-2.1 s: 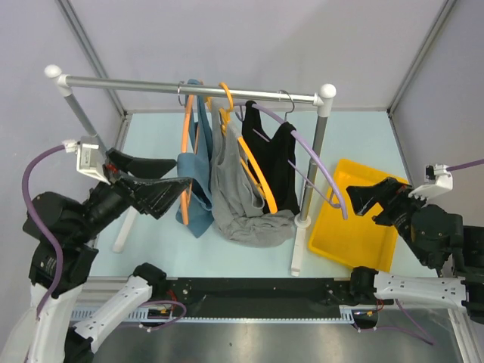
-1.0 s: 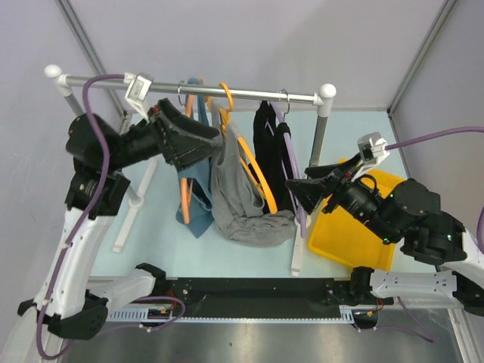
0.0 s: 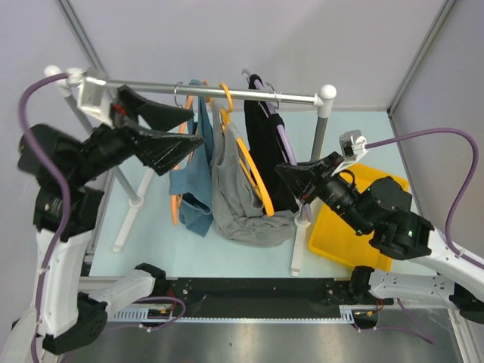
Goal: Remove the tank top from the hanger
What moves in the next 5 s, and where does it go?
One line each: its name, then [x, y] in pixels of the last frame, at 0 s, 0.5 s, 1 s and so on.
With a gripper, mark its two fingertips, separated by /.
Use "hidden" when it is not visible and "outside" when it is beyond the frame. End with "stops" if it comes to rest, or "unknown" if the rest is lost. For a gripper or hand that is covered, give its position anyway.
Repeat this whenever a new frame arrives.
black tank top: [268, 147] [274, 152] [293, 177] [302, 195] [304, 200] [306, 201] [309, 202] [320, 202] [329, 208] [319, 220] [299, 227]
purple hanger: [280, 139] [292, 145] [323, 169] [341, 194] [346, 199] [352, 200] [359, 202] [373, 205] [376, 203] [351, 198] [320, 195]
yellow-orange plastic hanger: [240, 150] [244, 152] [245, 149] [244, 150] [244, 150] [244, 150] [244, 150] [244, 150] [242, 150] [234, 151] [225, 152]
robot's left gripper: [193, 112]/[203, 135] [250, 141]/[247, 165] [279, 132]/[292, 154] [283, 139]/[306, 158] [287, 145]/[298, 154] [292, 152]/[296, 155] [287, 146]/[287, 146] [273, 135]/[273, 135] [277, 144]/[277, 144] [280, 165]/[298, 188] [266, 154]/[279, 188]
robot's right gripper: [278, 165]/[280, 164] [295, 176]/[297, 174] [324, 206]/[324, 204] [361, 234]/[361, 231] [362, 238]/[362, 235] [367, 239]/[367, 236] [378, 243]/[377, 240] [395, 253]/[394, 250] [414, 254]/[413, 250] [368, 242]/[368, 239] [327, 233]/[327, 230]

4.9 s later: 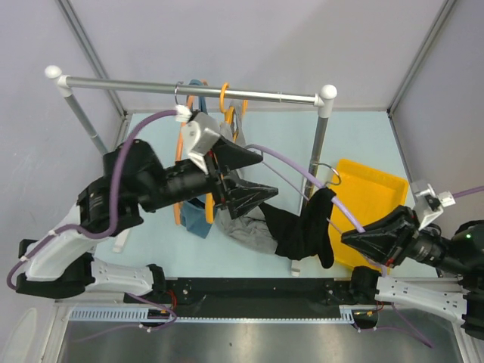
black tank top: [302, 229] [293, 222] [292, 219] [294, 216] [292, 216] [288, 216] [286, 224] [285, 228] [285, 228] [300, 245] [306, 266]
purple hanger: [323, 197] [313, 191] [311, 184] [312, 181] [306, 181] [297, 180] [293, 194] [293, 206] [291, 203] [290, 181] [290, 182]
yellow-orange plastic hanger: [225, 151] [228, 152] [243, 150] stops
robot's left gripper: [263, 159]/[277, 189] [302, 160]/[314, 188] [300, 150]/[313, 171] [290, 145]/[308, 172] [311, 149]/[326, 166] [321, 153]/[321, 153] [322, 169]/[322, 169] [318, 181]/[318, 181] [316, 179]/[316, 179] [321, 164]/[321, 164] [319, 161]/[319, 161]
robot's right gripper: [341, 236]/[341, 234] [324, 224]/[325, 221] [320, 219]/[321, 217] [324, 218]/[325, 216] [316, 217]/[317, 215] [305, 219]/[306, 215] [326, 208]/[333, 195] [291, 212]/[301, 200] [300, 205]/[300, 205] [341, 249]/[341, 249] [350, 287]/[350, 287]

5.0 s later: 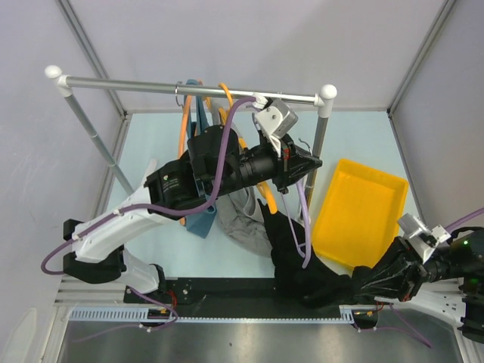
black tank top: [306, 267] [306, 250] [335, 196] [376, 154] [391, 150] [373, 202] [357, 226] stops
purple hanger: [290, 182] [286, 184] [281, 187] [281, 188] [282, 190] [277, 191] [276, 190] [277, 190] [282, 191] [288, 190] [291, 190]
robot's left gripper: [319, 160]/[319, 160] [312, 159]/[312, 159] [300, 159]/[300, 159] [301, 161]/[301, 161] [303, 164]/[303, 164] [300, 165]/[300, 165] [296, 166]/[296, 166] [297, 167]/[297, 167] [303, 168]/[303, 168] [306, 166]/[306, 166] [312, 169]/[312, 169]
robot's right gripper: [349, 288]/[349, 288] [332, 202]/[332, 202] [401, 130]/[401, 130] [447, 50]/[447, 50] [424, 82]/[424, 82] [432, 150]/[432, 150] [365, 180]/[371, 185] [345, 182]/[372, 193] [316, 232]/[320, 217] [312, 241]/[307, 230] [284, 269]/[281, 259]

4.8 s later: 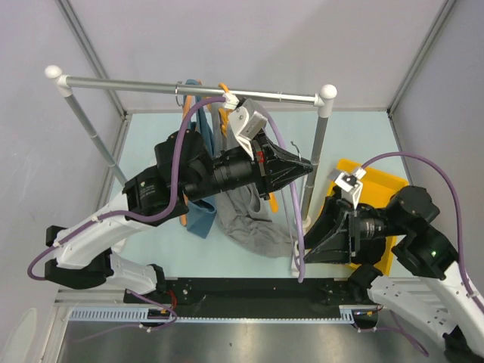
purple hanger: [290, 189] [291, 191] [292, 194] [290, 193] [284, 171] [284, 162] [283, 166] [285, 160] [296, 155] [302, 164] [308, 166]
yellow-orange plastic hanger: [242, 150] [242, 150] [242, 150] [242, 150] [242, 148] [244, 139] [244, 140] [245, 139] [247, 141] [246, 143] [242, 147]
robot's left gripper: [310, 166]/[310, 166] [313, 170]/[313, 170] [313, 171]/[313, 171] [278, 158]/[290, 187] [213, 151]/[223, 179] [214, 154]/[225, 180] [218, 154]/[230, 180] [219, 153]/[231, 178] [227, 155]/[240, 180] [229, 155]/[242, 180] [236, 159]/[249, 184]
robot's right gripper: [302, 256]/[296, 245] [279, 263]/[277, 256] [284, 261]/[283, 257] [275, 249]/[275, 248] [267, 206]/[267, 205] [265, 200]/[265, 200] [264, 200]/[265, 200] [263, 203]/[263, 202] [276, 180]/[276, 180] [279, 193]/[279, 192] [290, 206]/[292, 204]

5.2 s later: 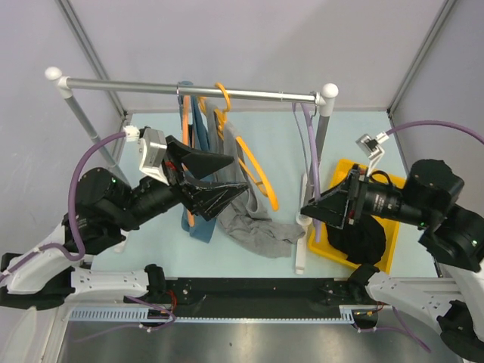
purple hanger: [310, 163] [312, 155] [313, 153] [313, 153] [313, 153] [312, 153] [311, 154] [310, 156] stops
gray tank top: [246, 197] [246, 197] [246, 197] [246, 197] [249, 194] [252, 197] [257, 209] [260, 213] [260, 215] [259, 216] [254, 216]
yellow-orange plastic hanger: [240, 148] [240, 149] [241, 148] [242, 146] [245, 138] [250, 143] [268, 173] [284, 177] [279, 183] [274, 187] [262, 190]
robot's left gripper: [233, 159]/[246, 183] [223, 158]/[236, 183] [216, 155]/[230, 179] [206, 155]/[219, 178] [213, 153]/[228, 171] [215, 153]/[232, 172] [239, 131]/[260, 148] [269, 148]/[283, 162] [276, 154]/[285, 163] [276, 157]/[282, 162] [271, 148]/[286, 162]
robot's right gripper: [301, 208]/[309, 201] [321, 184]/[339, 171] [255, 181]/[272, 158] [246, 179]/[257, 171] [255, 167]/[258, 165] [271, 178]/[274, 176] [292, 208]/[295, 206] [305, 215]/[307, 213] [300, 222]/[301, 220] [295, 224]/[296, 222] [285, 226]/[287, 224]

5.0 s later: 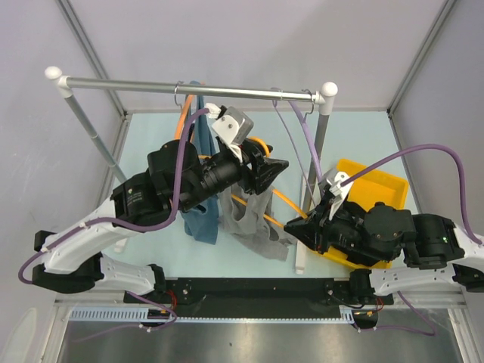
gray tank top: [253, 216] [251, 217] [251, 221] [245, 227] [242, 229] [246, 229] [263, 233] [270, 235] [262, 236] [259, 240] [256, 240]
yellow-orange plastic hanger: [262, 190] [261, 192] [270, 204] [267, 227] [264, 237] [270, 226] [278, 214] [266, 196] [270, 198] [272, 225] [269, 250]
robot's left gripper: [271, 148]/[286, 162] [276, 150]/[277, 150] [283, 161]/[285, 163] [279, 180]/[280, 182] [279, 194]/[279, 196] [278, 186]/[279, 189] [296, 167]/[298, 169] [277, 146]/[279, 148] [267, 145]/[269, 147] [281, 172]/[282, 175] [286, 205]/[286, 208]
robot's right gripper: [285, 226]/[287, 224] [283, 227]/[285, 224] [308, 235]/[313, 214] [279, 239]/[285, 216] [257, 242]/[261, 226] [262, 230]/[262, 230] [319, 231]/[319, 231] [325, 267]/[325, 267] [309, 266]/[309, 266] [293, 258]/[300, 241] [275, 254]/[284, 221]

